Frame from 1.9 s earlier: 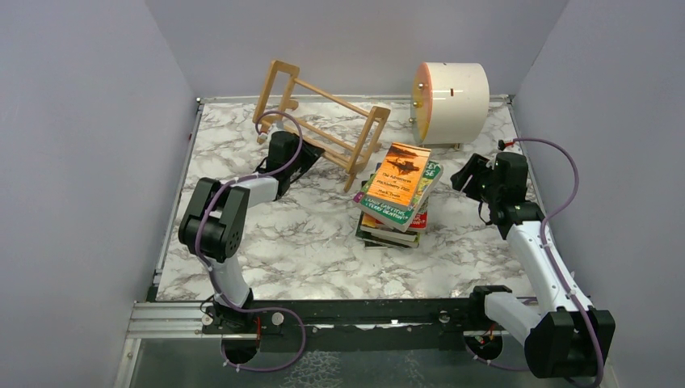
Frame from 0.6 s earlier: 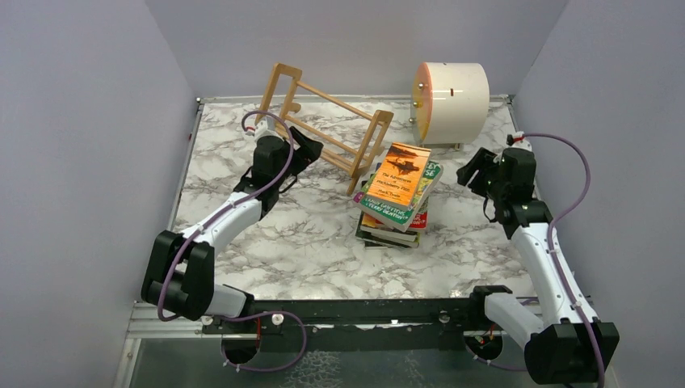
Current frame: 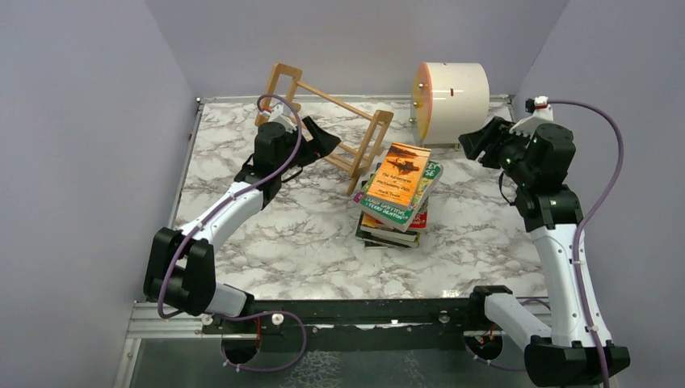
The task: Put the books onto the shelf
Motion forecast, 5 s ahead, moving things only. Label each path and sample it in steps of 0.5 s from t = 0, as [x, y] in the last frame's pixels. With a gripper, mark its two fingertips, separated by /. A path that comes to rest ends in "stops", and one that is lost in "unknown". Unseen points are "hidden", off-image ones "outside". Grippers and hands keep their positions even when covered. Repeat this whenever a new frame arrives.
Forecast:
robot's left gripper: [320, 148]/[339, 139] [342, 151]/[362, 146] [351, 162]/[372, 158] [349, 160]/[374, 156] [345, 150]/[370, 146] [339, 157]/[365, 152] [342, 157]/[367, 152] stops
robot's right gripper: [462, 136]/[479, 140] [444, 152]/[458, 153] [440, 165]/[454, 165] [427, 144]/[444, 142] [427, 130]/[444, 128] [426, 138]/[445, 138] [398, 147]/[427, 144] [408, 143]/[443, 142] [402, 165]/[434, 165] [401, 166]/[433, 166] [397, 170]/[429, 169]

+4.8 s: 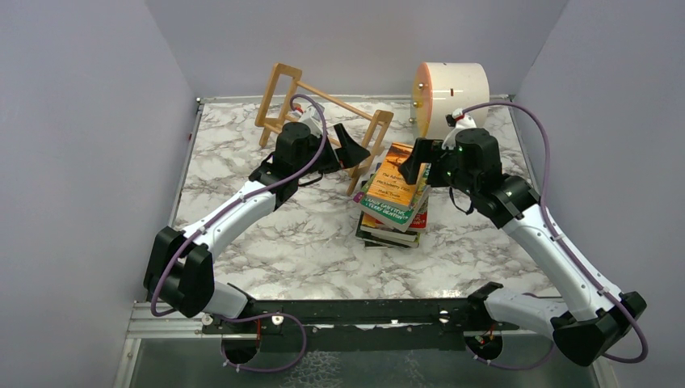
orange book: [398, 175] [394, 175] [390, 175] [385, 173] [381, 172] [381, 171] [384, 169] [378, 161] [367, 150] [346, 129] [331, 114]
robot's left gripper: [345, 158]/[369, 153] [348, 158]/[372, 151] [352, 159]/[375, 152] [362, 174]/[381, 167] [367, 177]/[384, 170] [368, 179]/[380, 174] [370, 174]/[375, 172] [371, 169]/[374, 167] [355, 151]/[358, 150] [320, 116]/[325, 116] [322, 120]/[327, 121]
robot's right gripper: [400, 167]/[432, 167] [392, 175]/[422, 174] [386, 176]/[415, 174] [382, 178]/[410, 175] [377, 180]/[402, 174] [376, 181]/[401, 174] [377, 182]/[402, 174] [381, 182]/[407, 174] [395, 178]/[424, 172] stops

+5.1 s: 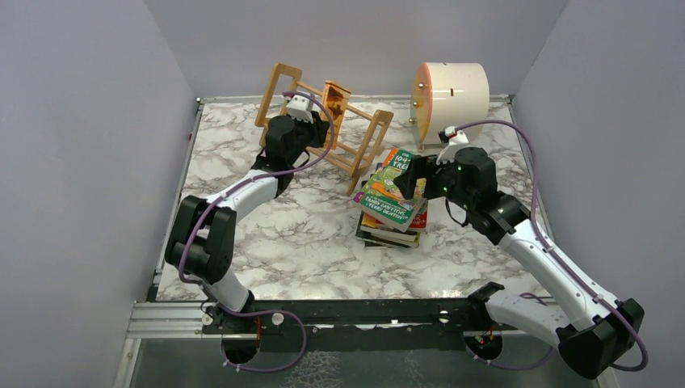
orange book: [333, 115] [342, 118] [357, 129] [360, 133] [361, 135] stops
robot's left gripper: [323, 120]/[328, 121] [333, 122]/[337, 124] [344, 131]/[349, 134] [350, 137]/[354, 140] [353, 141]/[357, 143] [357, 143]/[361, 146] stops

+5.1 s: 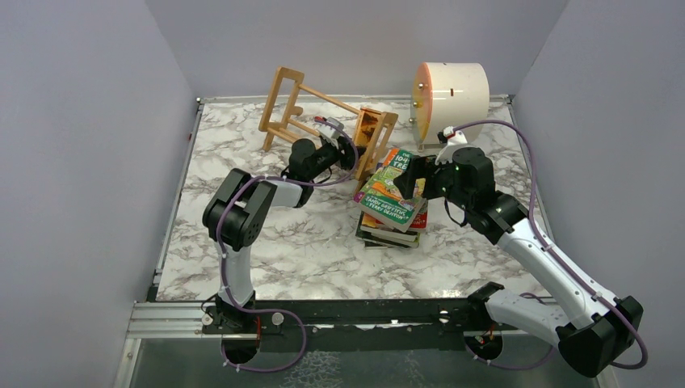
robot's left gripper: [355, 140]/[365, 147] [358, 143]/[362, 145] [356, 141]/[366, 148] [353, 139]/[365, 147] [343, 134]/[358, 143] [331, 115]/[349, 121] [362, 144]/[376, 149] [366, 165]/[379, 170] [370, 181]/[382, 185] stops
robot's right gripper: [396, 179]/[427, 174] [397, 178]/[427, 174] [397, 178]/[427, 174] [397, 178]/[427, 174] [398, 179]/[428, 174] [412, 168]/[445, 170] [410, 179]/[441, 183] [401, 187]/[430, 190] [398, 188]/[427, 190] [397, 188]/[424, 189] [394, 187]/[422, 187]

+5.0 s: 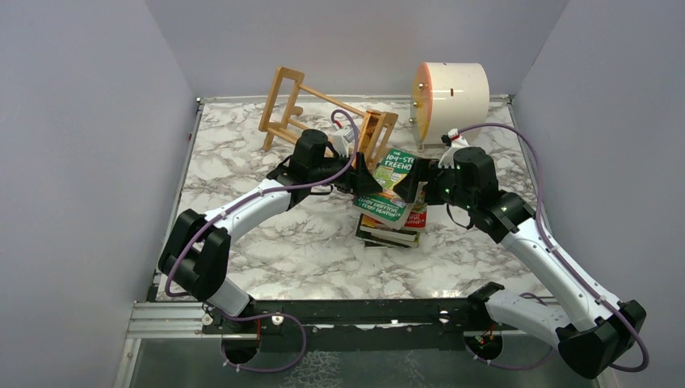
red book: [399, 200] [399, 200] [399, 200] [399, 200] [399, 200] [399, 200] [399, 200] [399, 200] [401, 200] [408, 200] [416, 200]
robot's left gripper: [371, 185]/[382, 189] [372, 185]/[383, 188] [383, 188]/[394, 192] [384, 188]/[395, 192] [377, 187]/[391, 192] [357, 186]/[375, 188] [342, 191]/[349, 190] [348, 190]/[350, 190] [357, 192]/[359, 192] [369, 198]/[370, 198] [372, 200]/[375, 200]
robot's right gripper: [394, 187]/[422, 187] [395, 188]/[422, 187] [404, 186]/[434, 186] [406, 187]/[435, 188] [404, 189]/[434, 190] stops

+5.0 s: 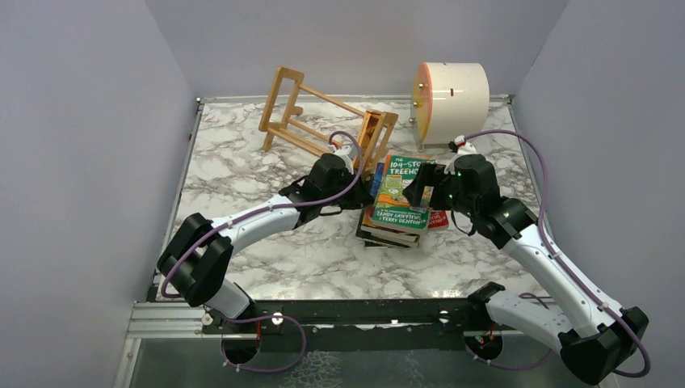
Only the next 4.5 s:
green Treehouse book: [404, 193] [404, 193] [404, 193] [404, 193] [403, 193] [402, 193] [399, 193] [395, 192] [392, 191] [389, 189]
robot's left gripper: [372, 200]/[374, 200] [362, 188]/[372, 187] [371, 188]/[381, 186] [372, 190]/[384, 188] [363, 184]/[378, 182] [363, 181]/[379, 179] [369, 179]/[384, 177] [376, 184]/[390, 183] stops
robot's right gripper: [404, 191]/[433, 193] [408, 194]/[438, 197] [409, 198]/[438, 200] [406, 196]/[435, 197] [409, 190]/[439, 192] [407, 191]/[435, 193] [400, 192]/[427, 192] [398, 193]/[424, 192] [392, 195]/[416, 192] [391, 196]/[415, 193]

